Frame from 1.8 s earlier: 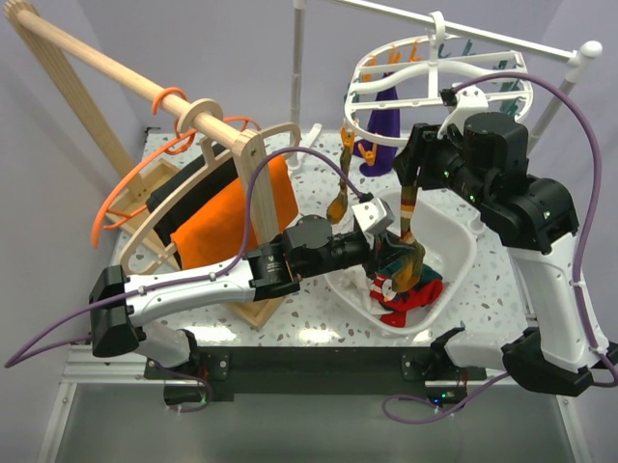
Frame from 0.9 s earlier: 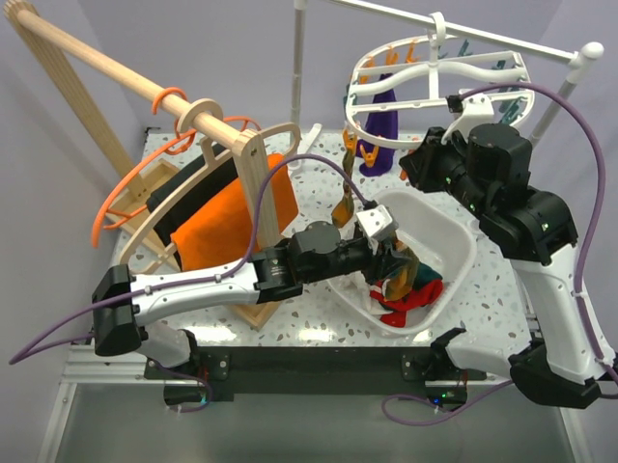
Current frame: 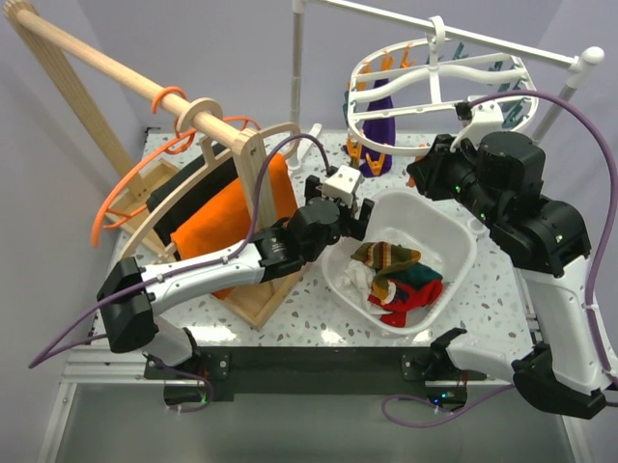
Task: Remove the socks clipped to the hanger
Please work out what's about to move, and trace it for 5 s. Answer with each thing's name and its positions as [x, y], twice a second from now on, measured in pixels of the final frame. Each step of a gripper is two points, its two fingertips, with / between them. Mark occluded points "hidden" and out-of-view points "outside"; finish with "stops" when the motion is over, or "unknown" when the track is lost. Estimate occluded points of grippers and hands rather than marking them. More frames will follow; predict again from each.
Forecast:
olive striped sock: [351, 195] [351, 193] [343, 189] [357, 218] [359, 219] [382, 238] [399, 246] [398, 246] [390, 244] [386, 243] [383, 244]
purple socks: [378, 131] [377, 132] [365, 131] [361, 126] [355, 139] [350, 145] [348, 150] stops
robot's left gripper: [333, 195]/[368, 210] [353, 197]/[353, 197] [340, 194]/[340, 194] [356, 220]/[356, 220] [368, 229]/[368, 230] [387, 251]/[387, 251] [408, 261]/[409, 261] [407, 260]/[407, 261] [403, 260]/[403, 260] [395, 255]/[395, 255] [387, 252]/[388, 252]
robot's right gripper: [413, 166]/[419, 165] [413, 169]/[420, 168] [415, 167]/[421, 167] [434, 166]/[453, 167] [423, 188]/[462, 187] [397, 210]/[427, 203] [388, 185]/[416, 181] [381, 179]/[414, 176] [359, 162]/[395, 159] [365, 161]/[401, 160] [376, 177]/[410, 175]

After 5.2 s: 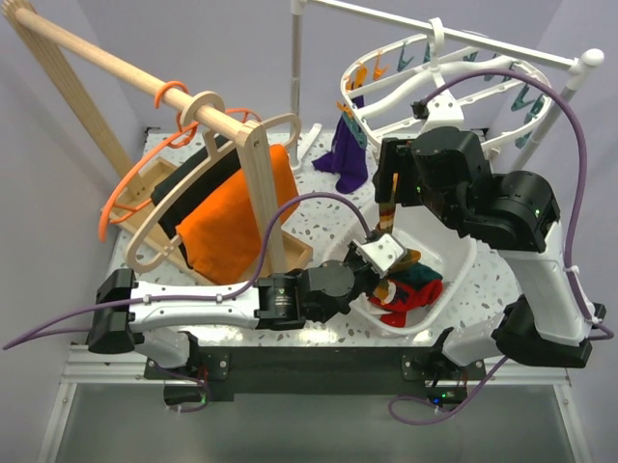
olive striped sock: [382, 245] [381, 247] [381, 247] [377, 262] [382, 277] [384, 293] stops
purple socks: [345, 150] [343, 151] [342, 150] [338, 147] [335, 150] [338, 156] [338, 156] [336, 157] [334, 158] [334, 164] [334, 166]
robot's left gripper: [391, 253]/[391, 253] [392, 255]/[392, 255] [392, 255]/[392, 255] [395, 261]/[395, 261] [387, 264]/[389, 267] [373, 253]/[398, 281] [351, 228]/[376, 253] [349, 217]/[376, 237] [350, 203]/[377, 221] [336, 206]/[362, 227] [345, 217]/[365, 246]
robot's right gripper: [376, 177]/[409, 174] [372, 169]/[404, 168] [387, 162]/[398, 162] [404, 171]/[409, 171] [414, 179]/[420, 179] [421, 178]/[427, 178] [420, 183]/[427, 183] [423, 186]/[429, 186] [428, 193]/[442, 192] [444, 185]/[465, 185] [436, 182]/[484, 184]

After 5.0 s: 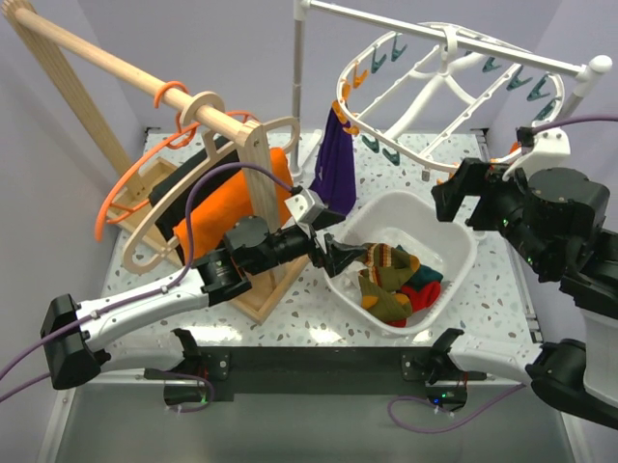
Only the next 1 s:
robot's left gripper: [345, 217]/[365, 247] [337, 241]/[350, 274] [303, 297]/[300, 328]
robot's right gripper: [434, 187]/[481, 188] [369, 266]/[399, 253] [339, 287]/[355, 274]

